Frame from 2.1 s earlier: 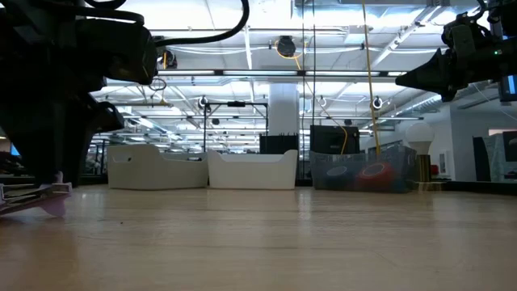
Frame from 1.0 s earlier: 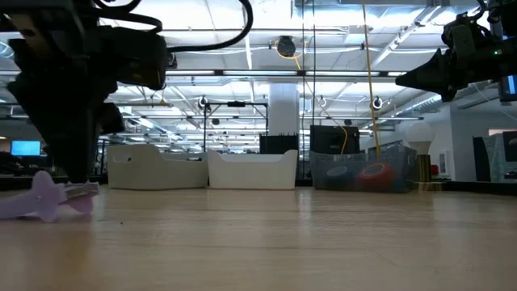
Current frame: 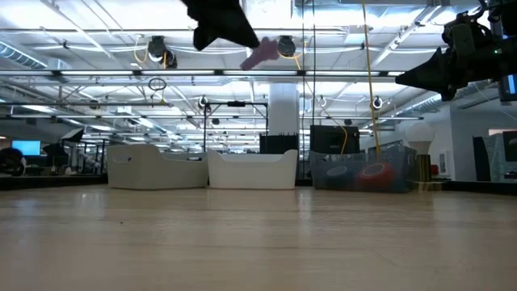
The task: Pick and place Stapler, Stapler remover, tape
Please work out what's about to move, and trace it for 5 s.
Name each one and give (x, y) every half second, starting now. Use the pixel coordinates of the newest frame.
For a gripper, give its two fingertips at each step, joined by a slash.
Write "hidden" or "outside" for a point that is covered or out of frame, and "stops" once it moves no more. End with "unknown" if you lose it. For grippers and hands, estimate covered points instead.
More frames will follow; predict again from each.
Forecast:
purple staple remover: (262, 54) (267, 77) (271, 103) hidden hidden hidden hidden hidden hidden hidden hidden
robot's left gripper: (254, 46)/(254, 46) (263, 63)/(263, 63) (269, 106)/(269, 106) (257, 152)/(257, 152) (262, 158)/(262, 158) (263, 162)/(263, 162) (262, 165)/(264, 165) (262, 118)/(265, 117) (230, 49)/(232, 46) (178, 2)/outside (166, 0)/outside

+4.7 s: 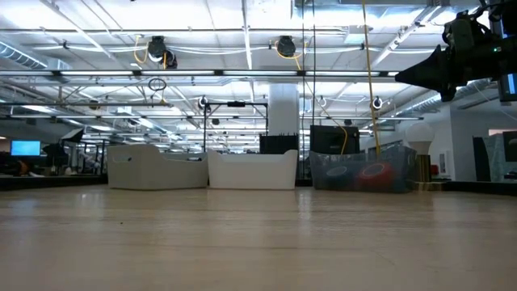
robot's left gripper: outside (160, 16)/(156, 8) (130, 38)/(126, 32) (115, 62)/(110, 56) (116, 78)/(111, 73) (116, 80)/(111, 74) (116, 79)/(111, 75) (120, 81)/(115, 78) stops
robot's right gripper: (395, 79)/(395, 79) (395, 79)/(395, 79) (395, 79)/(395, 79) (395, 79)/(395, 79) (395, 92)/(395, 92) (389, 99)/(389, 99) (389, 110)/(389, 110) stops

